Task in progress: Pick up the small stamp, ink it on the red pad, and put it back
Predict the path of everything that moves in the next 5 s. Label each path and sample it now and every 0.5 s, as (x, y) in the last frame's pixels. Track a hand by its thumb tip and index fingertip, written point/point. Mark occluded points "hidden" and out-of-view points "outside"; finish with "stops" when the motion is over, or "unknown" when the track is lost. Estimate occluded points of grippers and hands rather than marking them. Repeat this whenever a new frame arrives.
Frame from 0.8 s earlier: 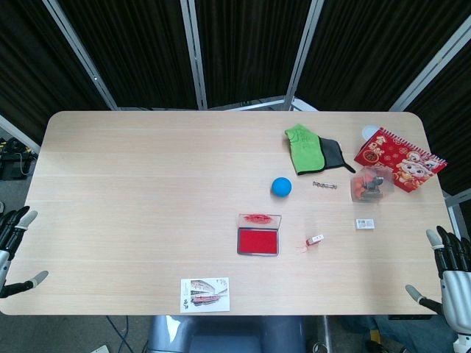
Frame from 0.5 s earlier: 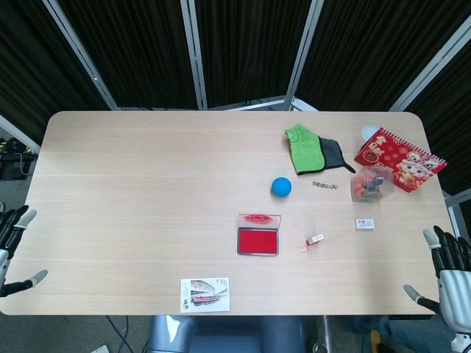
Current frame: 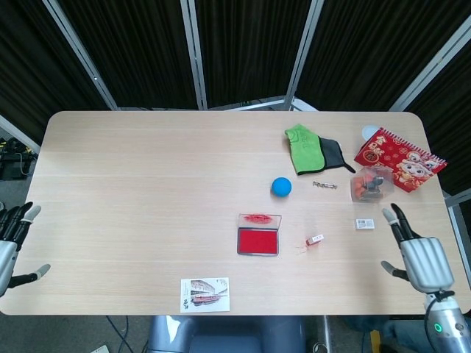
small stamp: (315, 240) (315, 240) (315, 240) (315, 240) (315, 240) (311, 237) (283, 235) (263, 238) (262, 241) (263, 243) (265, 239)
right robot hand: (382, 263)/(384, 210) (341, 251)/(326, 215) (325, 245)/(315, 227) (320, 244)/(312, 230) (318, 243)/(312, 231) (314, 239)/(310, 232) (284, 237)/(280, 230) (263, 240)/(258, 232) (262, 243)/(257, 235) (263, 245)/(258, 237) (265, 242)/(261, 233)

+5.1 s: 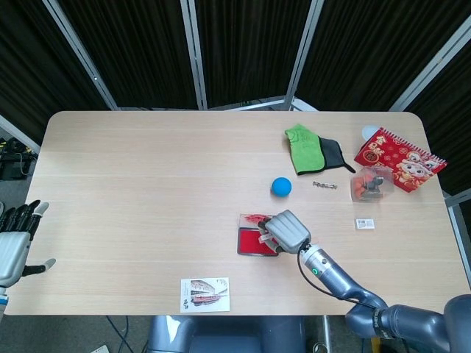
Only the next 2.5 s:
small stamp: (266, 238) (303, 233) (313, 238) stops
right robot hand: (266, 240)/(262, 232) (305, 235)/(301, 228) (313, 240)/(311, 233) (319, 248)/(308, 228) (344, 257)/(343, 221) (369, 266)/(379, 213)

